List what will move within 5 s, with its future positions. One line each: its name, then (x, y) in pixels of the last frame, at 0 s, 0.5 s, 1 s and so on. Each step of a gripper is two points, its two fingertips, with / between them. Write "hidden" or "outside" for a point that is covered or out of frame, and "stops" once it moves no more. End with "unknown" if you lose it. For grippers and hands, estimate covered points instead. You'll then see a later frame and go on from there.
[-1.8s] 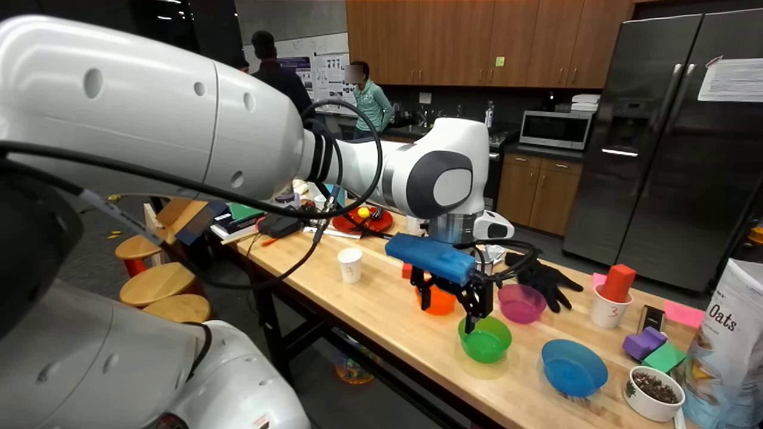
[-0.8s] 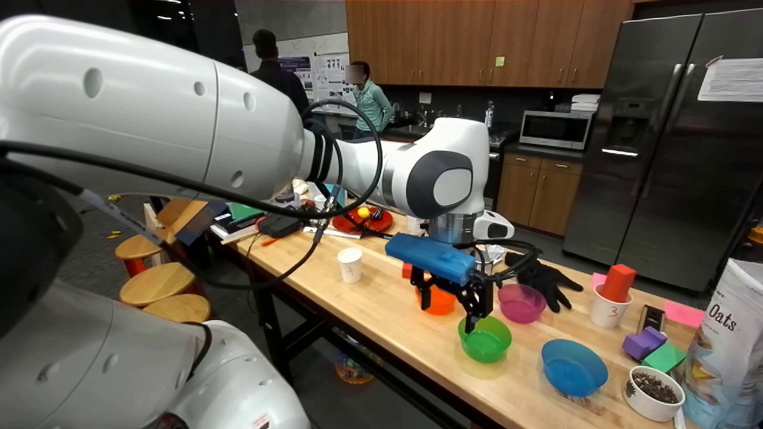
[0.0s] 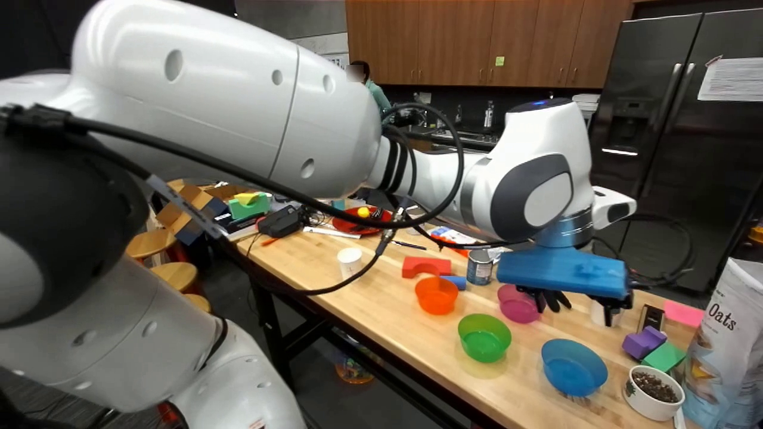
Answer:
gripper: (611, 323)/(548, 312) (662, 356)/(593, 344) (644, 395)/(582, 382) (661, 405)/(598, 390) (662, 369)/(601, 357) (642, 350)/(588, 345) (630, 353)/(581, 351) (622, 356)/(576, 356) (613, 355)/(570, 357) (606, 359)/(573, 361) (595, 363)/(587, 363)

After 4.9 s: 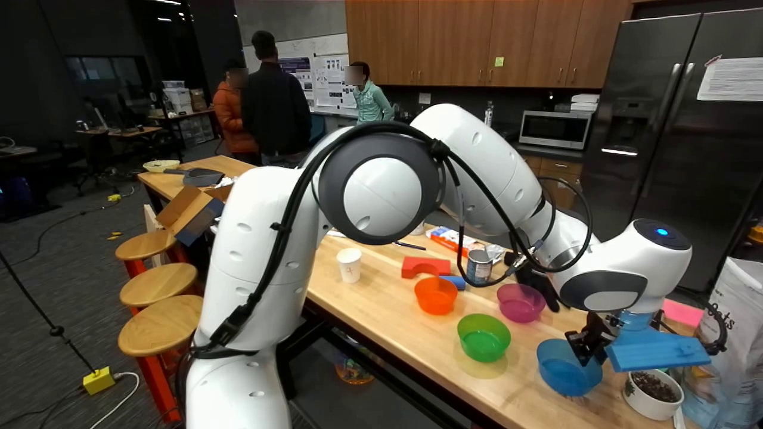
blue plastic bowl: (569, 367) (590, 358) (610, 348) (617, 317) (633, 296) (667, 288) (651, 265) (619, 221) (580, 208) (553, 236) (538, 256)
gripper: (598, 362)/(583, 363) (602, 357)/(600, 358) (640, 334)/(638, 335) (645, 301)/(643, 302) (658, 272)/(656, 273) (696, 265)/(693, 266) (677, 247)/(675, 248) (632, 190)/(631, 192) (586, 180)/(585, 182) (560, 218)/(560, 219) (538, 232)/(537, 234)

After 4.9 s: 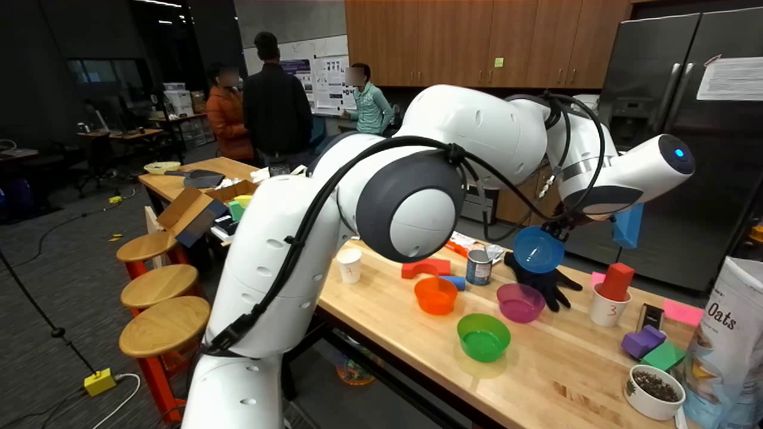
blue plastic bowl: (539, 250) (535, 270) (530, 286) (524, 289) (524, 291) (521, 298) stops
gripper: (543, 229)/(543, 230) (535, 250)/(535, 252) (535, 265)/(534, 267) (527, 269)/(526, 270) (532, 267)/(531, 271) (539, 260)/(535, 278) (542, 257)/(538, 283) (538, 262)/(535, 286) (542, 266)/(540, 290) (537, 269)/(535, 293) (535, 271)/(533, 294)

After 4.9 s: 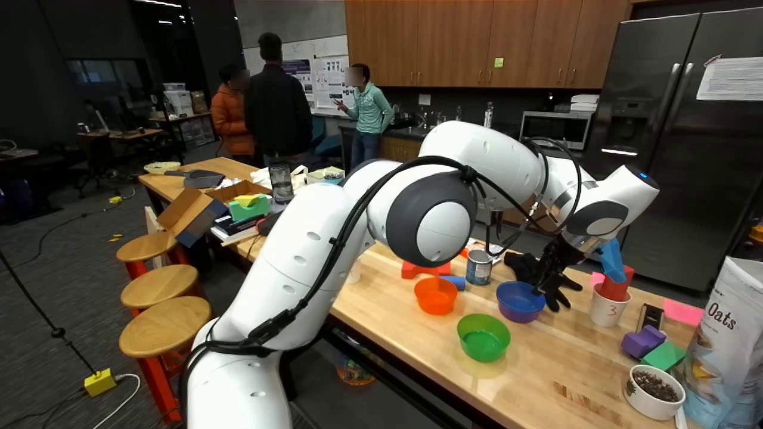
blue plastic bowl: (520, 300) (521, 300) (522, 299) (522, 297) (520, 296) (520, 296) (523, 295) (525, 295) (532, 283) (535, 275) (530, 275)
pink plastic bowl: (521, 303) (521, 303) (522, 302) (522, 300) (520, 300) (520, 300) (523, 299) (525, 298) (532, 285) (535, 278) (530, 278)
gripper: (536, 270)/(535, 293) (529, 280)/(524, 299) (527, 284)/(519, 299) (526, 288)/(519, 297) (533, 283)/(523, 296) (528, 288)/(519, 299) (521, 298)/(518, 301) (526, 291)/(526, 292) (531, 272)/(531, 274) (532, 262)/(532, 263) (527, 262)/(527, 263)

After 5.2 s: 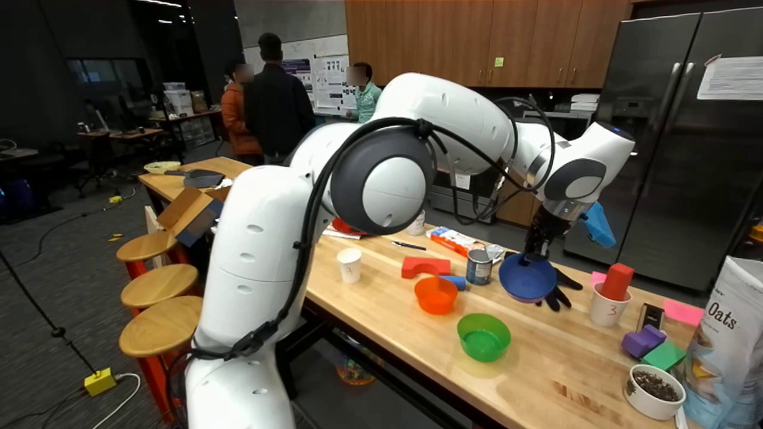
blue plastic bowl: (527, 276) (507, 291) (486, 305) (475, 314) (480, 312) (483, 311) (484, 311) (484, 312) (480, 318) stops
pink plastic bowl: (527, 279) (507, 293) (486, 307) (476, 318) (480, 316) (483, 315) (484, 315) (484, 316) (480, 323) stops
gripper: (521, 263)/(521, 265) (502, 276)/(502, 278) (484, 288)/(484, 290) (473, 302)/(473, 304) (482, 299)/(482, 301) (485, 300)/(485, 302) (490, 300)/(489, 302) (488, 302)/(486, 303) (484, 313)/(482, 314) (496, 316)/(494, 316) (497, 316)/(496, 316)

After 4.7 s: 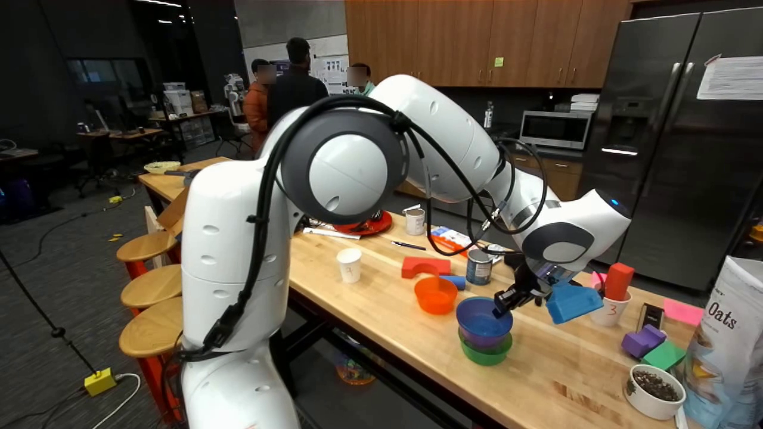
gripper: (497, 316)/(496, 316) (497, 316)/(496, 316) (499, 317)/(495, 318) (507, 316)/(490, 319) (514, 314)/(487, 318) (505, 318)/(492, 320) (499, 319)/(497, 319) (498, 319)/(496, 319) (496, 319)/(495, 319) (502, 317)/(491, 318) (511, 313)/(488, 317)

